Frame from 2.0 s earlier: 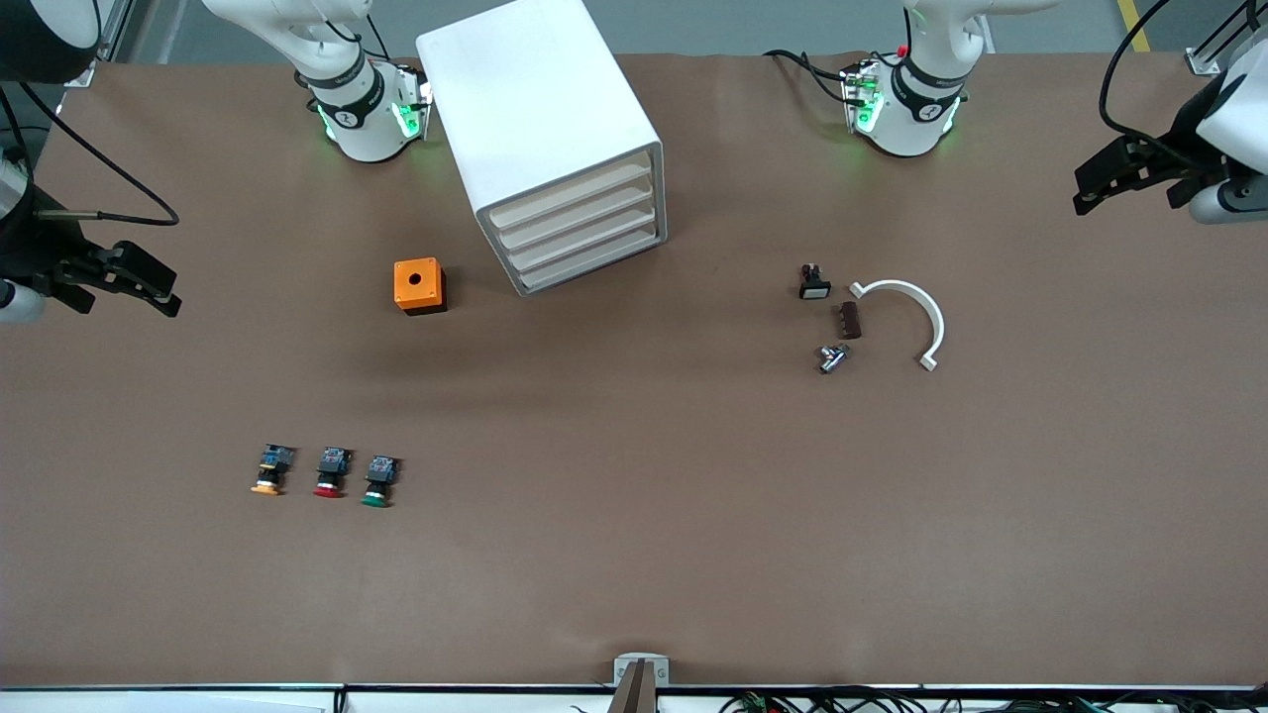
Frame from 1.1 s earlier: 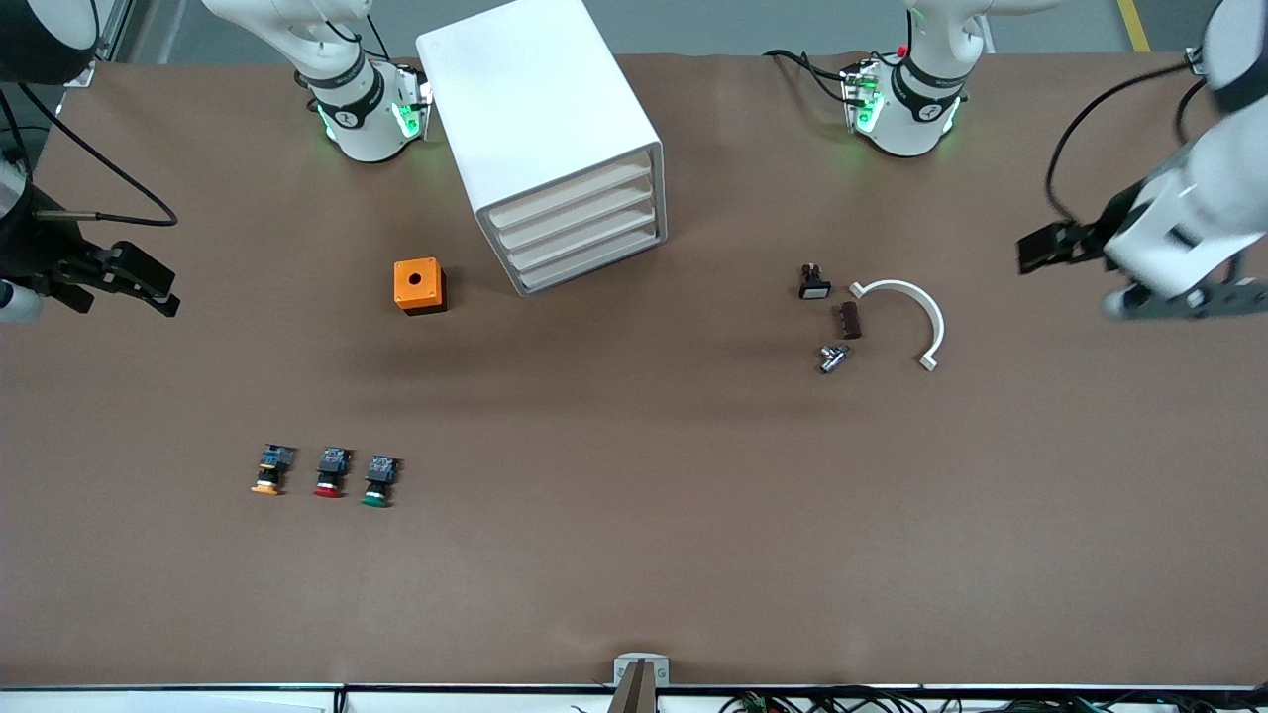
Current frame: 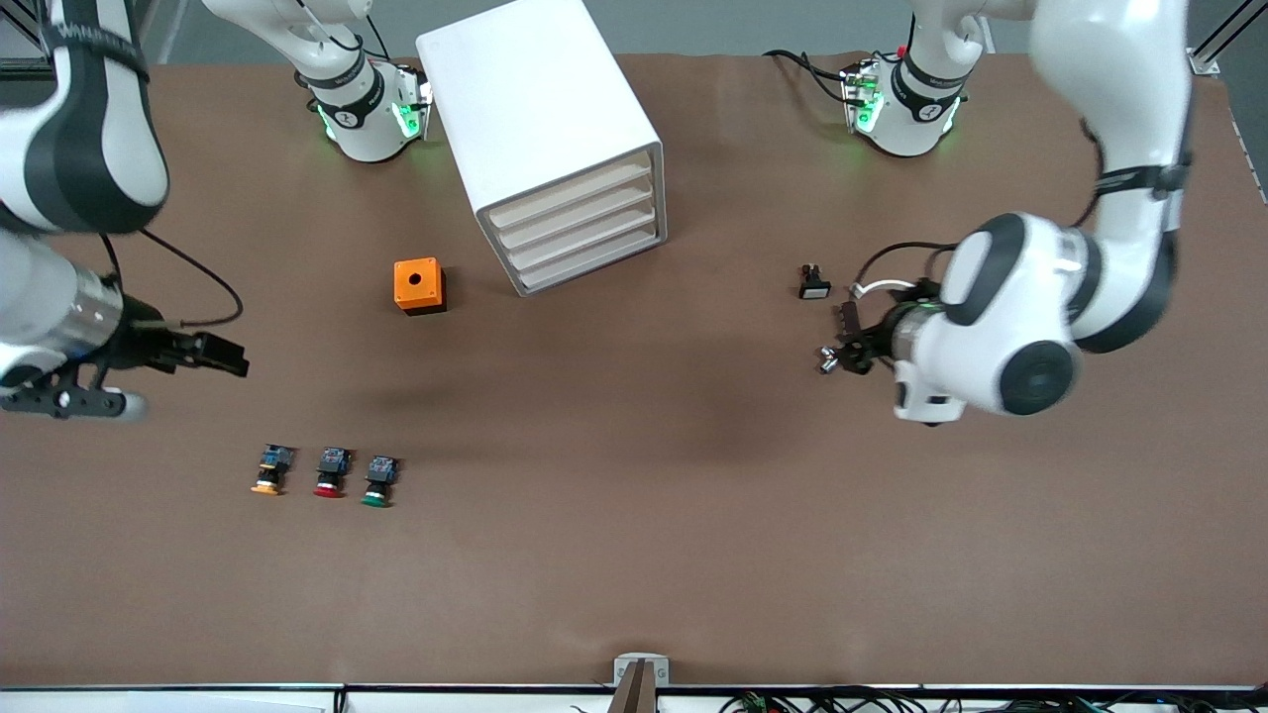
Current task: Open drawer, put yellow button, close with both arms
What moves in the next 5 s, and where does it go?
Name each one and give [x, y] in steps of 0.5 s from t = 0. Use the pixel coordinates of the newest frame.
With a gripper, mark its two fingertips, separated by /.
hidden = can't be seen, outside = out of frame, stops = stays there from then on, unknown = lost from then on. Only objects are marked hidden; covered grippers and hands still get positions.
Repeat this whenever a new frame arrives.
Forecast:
yellow push button: [271, 469] [271, 469] [271, 469] [271, 469] [272, 469] [273, 467] [273, 448] [309, 398] [377, 348] [480, 291] [554, 267]
white drawer: [543, 125] [543, 125] [543, 125] [543, 125] [543, 125] [544, 128] [557, 159] [576, 202] stops
robot's left gripper: [839, 335]/[886, 292] [733, 329]/[759, 278] [669, 292]/[674, 240] [627, 251]/[615, 206] [596, 207]/[585, 173] [584, 180]/[582, 173] [602, 211]/[601, 207] [620, 258]/[618, 250] [655, 317]/[647, 275] [775, 378]/[768, 321] [829, 370]/[839, 306]
robot's right gripper: [179, 368]/[244, 371] [229, 433]/[286, 438] [236, 458]/[288, 463] [240, 458]/[291, 462] [261, 454]/[291, 457] [269, 457]/[287, 457] [266, 433]/[285, 434] [312, 374]/[330, 382] [389, 317]/[404, 332] [490, 262]/[503, 281] [573, 248]/[581, 268]

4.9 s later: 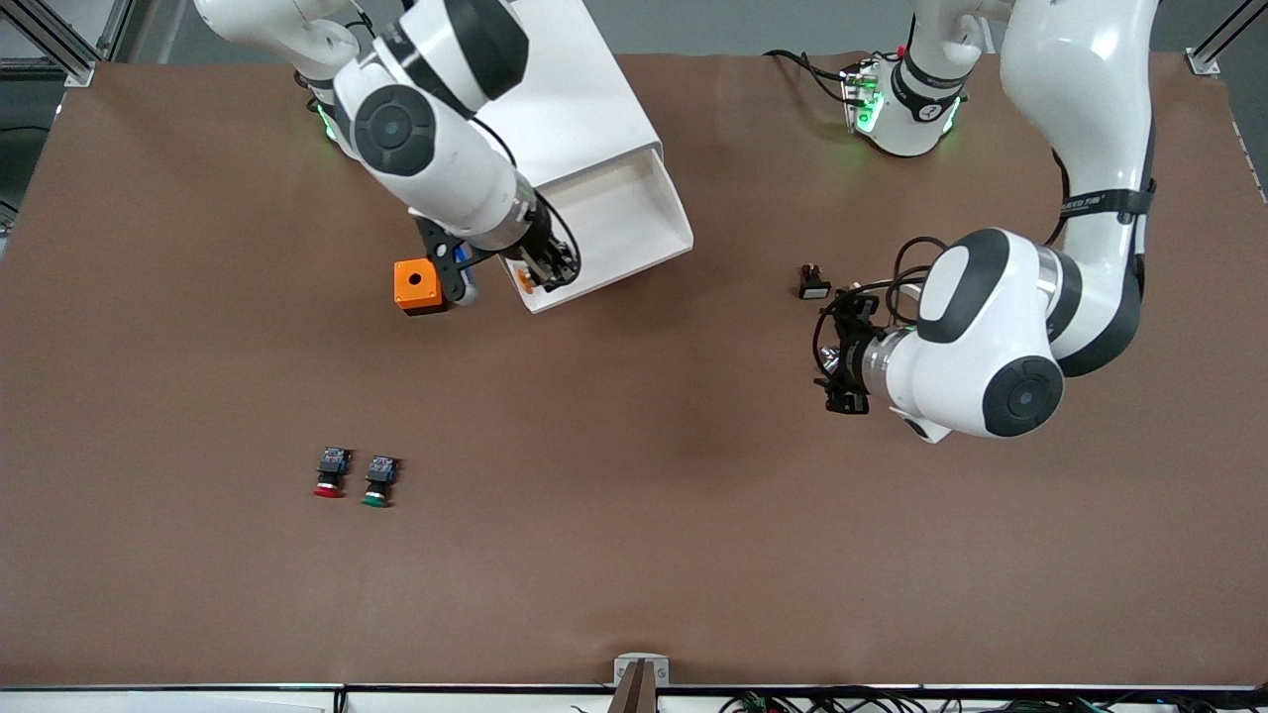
yellow push button: [543, 269] [590, 260] [592, 262] [592, 263] [592, 263] [592, 263] [592, 263] [592, 263] [575, 226] [559, 196] [555, 190]
white drawer: [578, 206] [578, 206] [578, 206] [578, 206] [578, 206] [578, 206] [578, 206] [578, 206] [561, 166] [546, 133] [543, 125]
robot's left gripper: [821, 375]/[825, 311] [850, 368]/[881, 309] [849, 366]/[902, 324] [825, 375]/[888, 351] [791, 383]/[855, 366] [738, 369]/[804, 364] [665, 332]/[727, 324] [614, 318]/[671, 303] [584, 261]/[639, 245] [564, 213]/[618, 196] [565, 214]/[616, 194]
robot's right gripper: [557, 249]/[566, 269] [606, 238]/[613, 257] [593, 242]/[607, 275] [481, 281]/[519, 329] [329, 326]/[384, 356] [170, 347]/[235, 357] [66, 325]/[143, 325] [67, 314]/[145, 313] stops

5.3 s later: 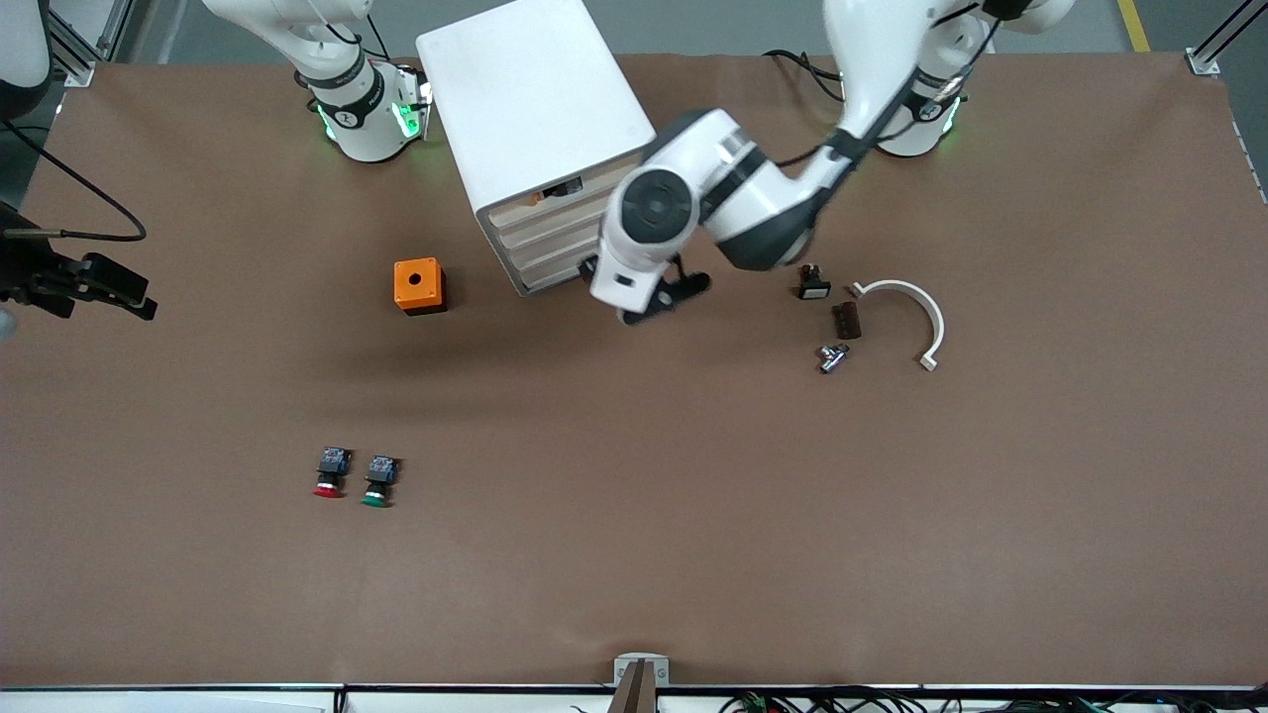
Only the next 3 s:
robot's left gripper: [602, 269]/[654, 243] [764, 365]/[815, 324] [929, 352]/[988, 312] [1005, 309]/[1079, 285] [1049, 236]/[1133, 226] [1038, 212]/[1122, 204] [1050, 216]/[1134, 210]

